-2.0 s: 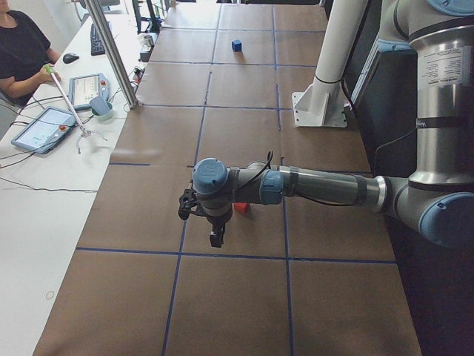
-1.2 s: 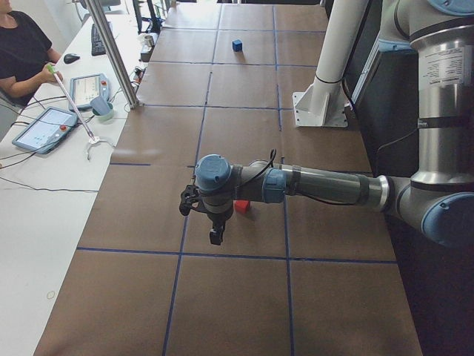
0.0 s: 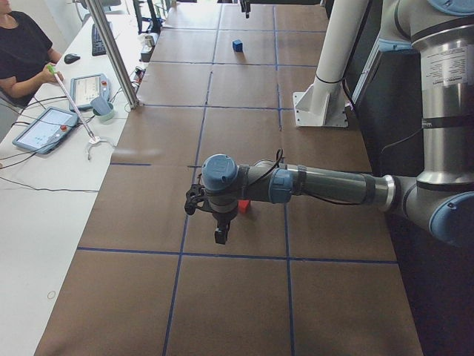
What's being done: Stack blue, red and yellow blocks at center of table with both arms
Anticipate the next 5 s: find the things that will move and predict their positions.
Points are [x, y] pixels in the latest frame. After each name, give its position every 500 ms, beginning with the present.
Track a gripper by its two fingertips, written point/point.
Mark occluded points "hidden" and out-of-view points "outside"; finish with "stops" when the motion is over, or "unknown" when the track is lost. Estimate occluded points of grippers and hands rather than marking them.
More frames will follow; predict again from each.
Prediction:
blue block: [237, 45] [237, 45] [237, 45] [237, 45] [237, 57] [237, 70] [236, 82] [237, 90] [237, 97] [238, 105] [238, 105]
robot's left gripper: [224, 239]/[230, 214] [224, 239]/[230, 213] [223, 235]/[230, 210] [223, 233]/[230, 208] [223, 231]/[230, 206] [222, 230]/[230, 206] [222, 230]/[230, 205] [222, 230]/[230, 205] [222, 230]/[230, 205] [223, 230]/[230, 206] [223, 215]/[232, 193]
robot's right gripper: [248, 18]/[244, 12] [245, 30]/[239, 24] [243, 39]/[237, 33] [243, 46]/[237, 41] [240, 47]/[236, 44] [240, 57]/[238, 54] [238, 85]/[238, 80] [236, 102]/[238, 96] [239, 107]/[241, 101] [240, 108]/[240, 99] [240, 96]/[240, 87]

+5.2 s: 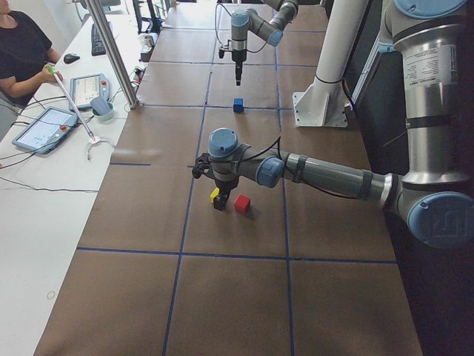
red block: [242, 204] [242, 204] [242, 204] [242, 204] [242, 204] [242, 204] [241, 200] [237, 185] [236, 162] [237, 133] [237, 105]
robot's left gripper: [224, 208]/[235, 188] [231, 208]/[242, 191] [234, 215]/[243, 198] [236, 214]/[244, 197] [239, 210]/[247, 192] [240, 212]/[248, 194] [241, 211]/[247, 197] [238, 197]/[243, 187] [232, 154]/[235, 144] [239, 110]/[240, 102] [238, 96]/[239, 89]
robot's right gripper: [240, 86]/[241, 78] [242, 78]/[242, 70] [243, 78]/[242, 70] [243, 78]/[243, 70] [244, 79]/[243, 71] [244, 79]/[244, 71] [244, 75]/[244, 67] [244, 56]/[245, 48] [242, 33]/[240, 26] [242, 26]/[239, 19] [242, 26]/[239, 19]

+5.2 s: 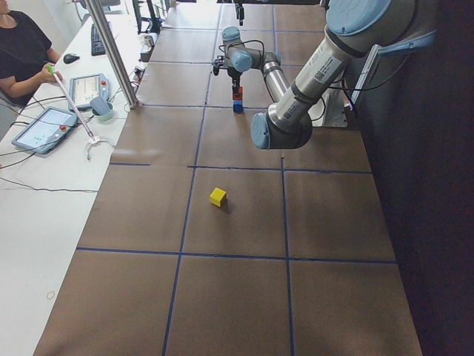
robot's left gripper: [238, 97]/[239, 90] [237, 99]/[238, 92] [238, 99]/[238, 93] [239, 100]/[240, 92] [237, 95]/[238, 83] [231, 102]/[234, 88] [219, 141]/[229, 127] [216, 179]/[227, 164] [212, 200]/[223, 185] [212, 204]/[223, 188] [212, 204]/[223, 189]

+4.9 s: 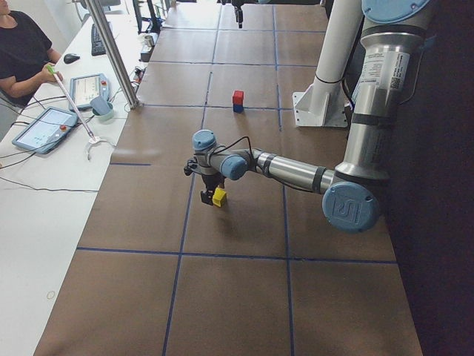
yellow block: [218, 197] [219, 196] [222, 181] [228, 136] [235, 108] [243, 90] [241, 89] stops
robot's left gripper: [212, 204]/[223, 189] [214, 202]/[224, 188] [216, 194]/[222, 185] [221, 143]/[224, 133] [237, 103]/[237, 95] [243, 93]/[243, 86] [241, 91]/[241, 84] [239, 91]/[239, 85] stops

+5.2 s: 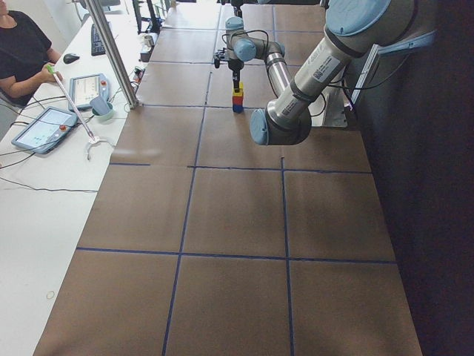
robot's left gripper: [238, 92]/[238, 86] [238, 92]/[238, 85] [238, 88]/[239, 77] [234, 101]/[237, 87] [233, 147]/[240, 131] [216, 210]/[226, 188] [214, 240]/[220, 213] [216, 246]/[220, 219] [217, 248]/[221, 222] [217, 247]/[221, 220] [220, 251]/[223, 224]
robot's right gripper: [241, 29]/[238, 23] [241, 29]/[238, 23] [241, 29]/[238, 23] [239, 24]/[237, 18] [237, 10]/[234, 4] [240, 4]/outside [245, 3]/outside [250, 3]/outside [251, 3]/outside [249, 3]/outside [247, 1]/outside

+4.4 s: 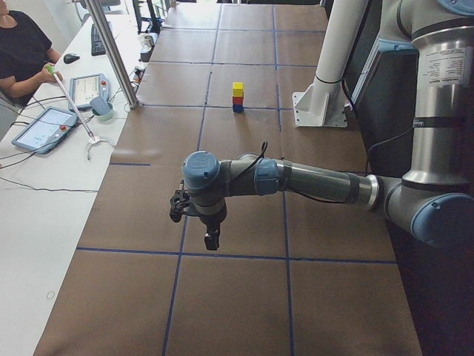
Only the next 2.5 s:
robot's left gripper: [217, 246]/[221, 220] [220, 250]/[223, 223] [222, 252]/[225, 226] [229, 251]/[232, 225] [235, 254]/[237, 227] [231, 253]/[234, 227]

